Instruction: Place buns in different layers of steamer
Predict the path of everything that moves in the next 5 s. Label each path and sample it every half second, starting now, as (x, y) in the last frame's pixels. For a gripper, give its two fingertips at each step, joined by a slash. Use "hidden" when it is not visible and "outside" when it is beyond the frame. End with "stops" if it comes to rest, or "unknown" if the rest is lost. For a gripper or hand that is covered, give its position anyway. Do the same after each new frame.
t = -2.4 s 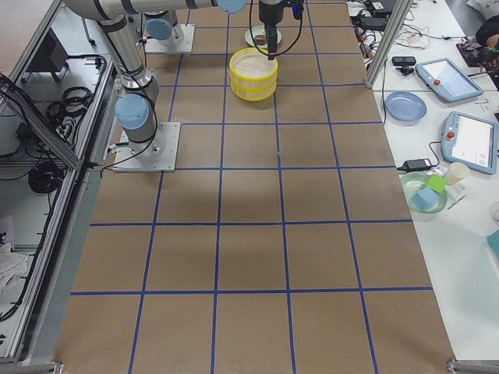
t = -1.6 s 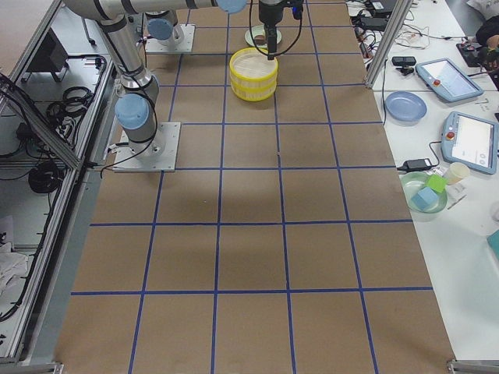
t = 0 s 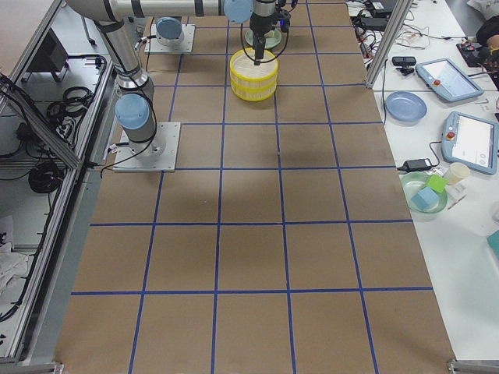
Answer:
yellow steamer upper layer: (253, 69) (253, 69) (253, 69) (248, 67) (263, 62) (271, 74) (271, 82) (268, 85) (267, 82) (266, 74) (260, 69)
robot's left gripper: (273, 24)/(272, 32) (269, 28)/(268, 35) (268, 31)/(267, 36) (268, 31)/(268, 32) (269, 12)/(269, 13) (264, 14)/(264, 15) (254, 44)/(254, 45) (247, 59)/(247, 60) (247, 55)/(248, 59) (257, 36)/(259, 46) (263, 17)/(264, 26)
robot's right gripper: (255, 51)/(257, 66) (248, 66)/(249, 79) (248, 76)/(249, 87) (249, 82)/(249, 84) (262, 74)/(262, 76) (274, 87)/(274, 88) (270, 101)/(270, 103) (269, 101)/(269, 103) (268, 99)/(268, 101) (266, 90)/(266, 92) (259, 78)/(259, 79)

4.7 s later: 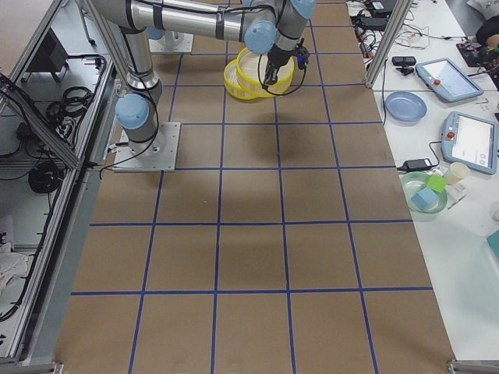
yellow steamer upper layer: (265, 71) (258, 69) (251, 67) (247, 66) stops
brown bun: hidden hidden hidden hidden hidden hidden hidden hidden (257, 26) (253, 35) (249, 46)
robot's left gripper: (260, 29)/(261, 39) (263, 14)/(263, 22) (260, 19)/(260, 26) (258, 31)/(258, 37) (262, 36)/(261, 42) (261, 41)/(260, 43) (265, 32)/(265, 33) (270, 14)/(270, 15) (263, 21)/(262, 22) (250, 42)/(250, 43) (249, 47)/(249, 51)
robot's right gripper: (264, 87)/(264, 89) (256, 76)/(256, 77) (248, 78)/(248, 79) (247, 80)/(247, 81) (248, 80)/(249, 82) (259, 65)/(261, 76) (268, 42)/(268, 56) (271, 46)/(273, 61) (269, 49)/(272, 64) stops

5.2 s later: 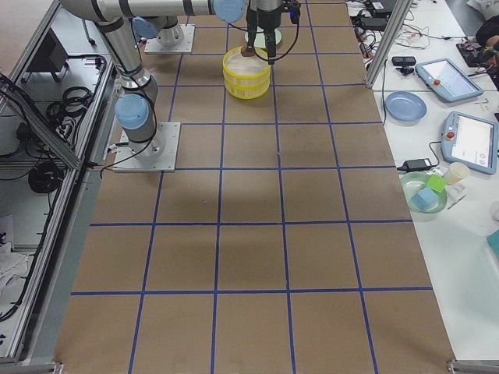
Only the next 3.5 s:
robot's left gripper: (250, 44)/(249, 52) (252, 38)/(251, 49) (260, 24)/(260, 35) outside/(269, 6) outside outside stops

